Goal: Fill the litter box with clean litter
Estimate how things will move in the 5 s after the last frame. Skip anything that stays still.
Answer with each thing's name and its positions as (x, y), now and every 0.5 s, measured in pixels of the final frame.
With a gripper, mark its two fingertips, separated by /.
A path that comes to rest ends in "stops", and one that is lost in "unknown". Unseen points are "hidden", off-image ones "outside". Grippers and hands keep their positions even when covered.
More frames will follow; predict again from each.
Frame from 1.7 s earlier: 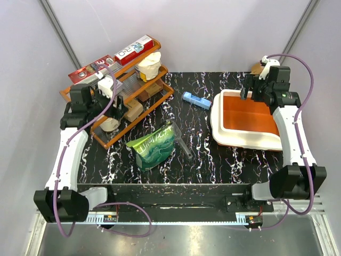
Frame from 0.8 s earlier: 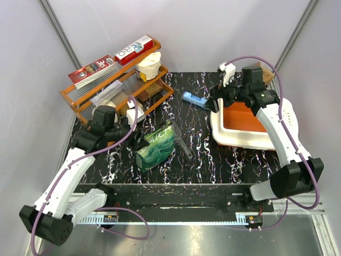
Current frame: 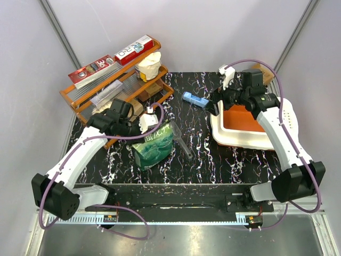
green litter bag: (152, 146) (150, 144) (148, 143) (147, 143) (147, 143) (147, 143) (147, 142) stops
black bag clip: (160, 126) (157, 124) (154, 124) (153, 124) (153, 125) (153, 125) (171, 119) (189, 112) (193, 115) (191, 119) (191, 119)
robot's left gripper: (144, 141)/(144, 141) (139, 135)/(139, 135) (130, 126)/(136, 139) (129, 127)/(141, 137) (126, 133)/(138, 141) (126, 133)/(138, 142) (127, 132)/(139, 140) (128, 131)/(139, 139) (128, 131)/(140, 139) (131, 132)/(141, 142) (137, 130)/(142, 135)
robot's right gripper: (204, 108)/(216, 98) (194, 109)/(204, 98) (187, 114)/(193, 100) (163, 124)/(160, 107) (156, 128)/(153, 118) (153, 121)/(153, 121) (171, 98)/(171, 98) (191, 108)/(191, 108) (193, 113)/(195, 111) (182, 115)/(194, 107) (182, 119)/(193, 110)

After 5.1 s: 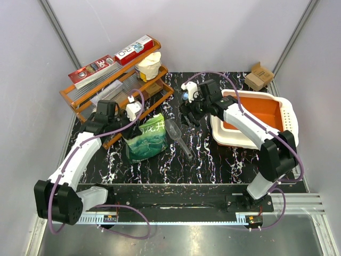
green litter bag: (147, 139) (149, 137) (158, 133) (158, 133) (158, 133) (158, 133) (157, 133) (157, 132) stops
clear plastic scoop: (178, 138) (179, 138) (185, 137) (188, 135) (191, 134) stops
robot's left gripper: (141, 131)/(142, 133) (146, 130)/(146, 130) (156, 126)/(156, 126) (149, 117)/(155, 128) (123, 120)/(138, 119) (142, 120)/(142, 120) (143, 112)/(143, 112) (143, 116)/(143, 116) (136, 111)/(142, 119) (143, 106)/(147, 114) (148, 114)/(148, 114)
robot's right gripper: (181, 122)/(191, 113) (173, 119)/(179, 108) (172, 119)/(177, 108) (174, 123)/(179, 112) (175, 123)/(181, 112) (177, 124)/(184, 113) (167, 110)/(173, 98) (155, 119)/(157, 108) (152, 108)/(152, 108) (151, 107)/(151, 107) (161, 93)/(168, 82)

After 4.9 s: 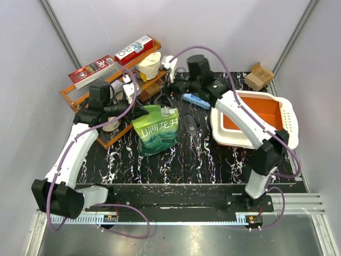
green litter bag: (156, 130) (156, 131) (156, 130) (157, 130) (156, 129) (154, 123) stops
robot's left gripper: (149, 112)/(149, 112) (148, 115)/(148, 115) (147, 115)/(147, 115) (148, 116)/(148, 116) (145, 111)/(145, 111) (143, 105)/(143, 105) (142, 98)/(146, 104) (130, 83)/(145, 99) (126, 82)/(142, 97) (127, 84)/(142, 99) (129, 86)/(144, 102)
robot's right gripper: (156, 101)/(161, 90) (165, 104)/(175, 96) (165, 116)/(176, 108) (177, 116)/(180, 115) (171, 108)/(171, 108) (168, 101)/(168, 101) (170, 96)/(174, 94) (192, 124)/(202, 119) (186, 144)/(196, 137) (192, 151)/(202, 144) (197, 151)/(199, 149)

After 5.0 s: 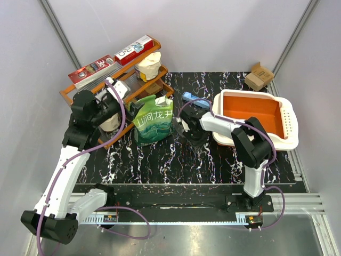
clear plastic scoop: (187, 134) (185, 106) (181, 99) (178, 101) (181, 99) (184, 96) stops
robot's left gripper: (129, 87)/(144, 102) (150, 93)/(159, 112) (159, 87)/(161, 102) (172, 90)/(172, 100) (176, 95)/(176, 95) (173, 69)/(173, 69) (169, 95)/(169, 95) (171, 95)/(171, 95) (175, 91)/(175, 91) stops
robot's right gripper: (197, 151)/(199, 149) (200, 115)/(202, 113) (191, 122)/(193, 120) (190, 122)/(191, 120) (191, 124)/(192, 122) (205, 74)/(216, 66) (197, 69)/(204, 65) (194, 78)/(199, 77) (190, 87)/(195, 85) (190, 87)/(194, 85) (190, 88)/(192, 87)

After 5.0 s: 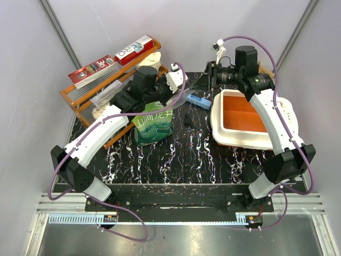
clear plastic scoop: (184, 95) (181, 91) (178, 88) (176, 87) (175, 92) (174, 100) (172, 104) (172, 107) (168, 111) (166, 113) (174, 106)
robot's left gripper: (177, 92)/(177, 92) (155, 82)/(164, 95) (141, 97)/(148, 107) (144, 106)/(144, 107) (144, 105)/(144, 105) (145, 108)/(145, 108) (149, 114)/(149, 114) (151, 111)/(151, 111) (153, 109)/(153, 109) (153, 109)/(153, 109) (150, 109)/(150, 109)
robot's right gripper: (190, 88)/(192, 87) (191, 86)/(193, 85) (184, 78)/(185, 77) (177, 84)/(178, 81) (177, 87)/(179, 85) (172, 95)/(174, 93) (171, 103)/(174, 102) (172, 106)/(175, 105) (168, 114)/(171, 113) (166, 113)/(168, 114) (177, 104)/(178, 105)

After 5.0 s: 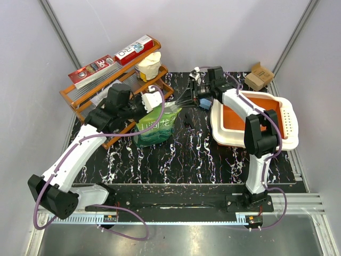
clear plastic scoop: (174, 106) (178, 104) (181, 102) (182, 101) (186, 100) (194, 96) (217, 91) (245, 92) (259, 99) (258, 94) (257, 88)
robot's right gripper: (176, 104)/(177, 106) (182, 99)/(182, 102) (183, 98)/(183, 101) (185, 95)/(185, 98) (191, 94)/(191, 97) (198, 92)/(198, 95) (229, 84)/(228, 87) (264, 90)/(262, 93) (269, 98)/(270, 101) (276, 110)/(279, 113) (274, 103)/(278, 104)

